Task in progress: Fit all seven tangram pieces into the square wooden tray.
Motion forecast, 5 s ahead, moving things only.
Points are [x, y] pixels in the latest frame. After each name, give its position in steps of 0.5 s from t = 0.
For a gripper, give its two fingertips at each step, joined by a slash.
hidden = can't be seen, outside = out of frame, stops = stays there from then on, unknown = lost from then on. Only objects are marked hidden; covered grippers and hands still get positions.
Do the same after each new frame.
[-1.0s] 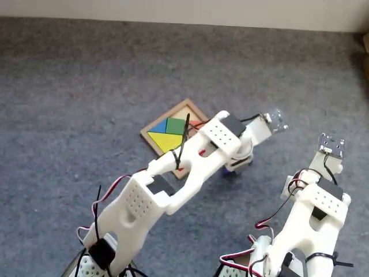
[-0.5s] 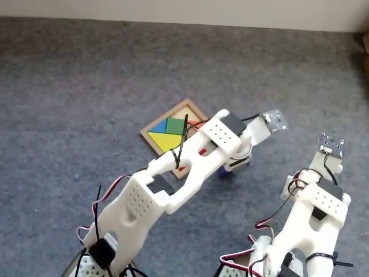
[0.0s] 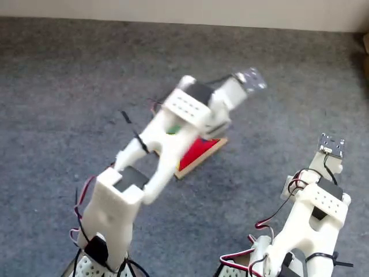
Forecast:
purple triangle tangram piece: [212, 132] [206, 131] [200, 129] [194, 128] [192, 122] [190, 116] [188, 114] stops
left gripper: [213, 136]/[207, 126] [206, 133]/[201, 123] [200, 129]/[194, 120] [194, 125]/[188, 117] [192, 126]/[187, 116] [187, 123]/[183, 113] [184, 121]/[180, 111] [182, 119]/[178, 110] [179, 118]/[175, 108] [178, 124]/[174, 114] [174, 111]/[170, 103]
right gripper: [285, 197]/[300, 202] [283, 198]/[298, 203] [282, 199]/[297, 204] [280, 200]/[295, 204] [263, 204]/[280, 208] [260, 206]/[276, 210] stops

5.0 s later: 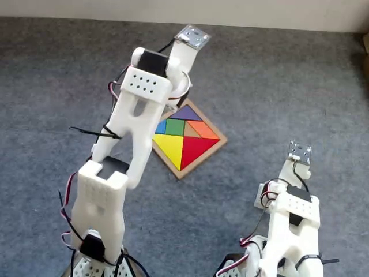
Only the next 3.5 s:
left gripper: [174, 111]/[170, 103] [161, 133]/[155, 125] [138, 167]/[131, 159] [123, 190]/[116, 182] [107, 200]/[99, 195] [104, 205]/[96, 200] [105, 209]/[96, 205] [105, 212]/[97, 208]
right gripper: [259, 205]/[274, 209] [259, 205]/[274, 209] [258, 205]/[273, 209] [255, 208]/[270, 212] [253, 211]/[266, 215] [250, 215]/[265, 218] stops

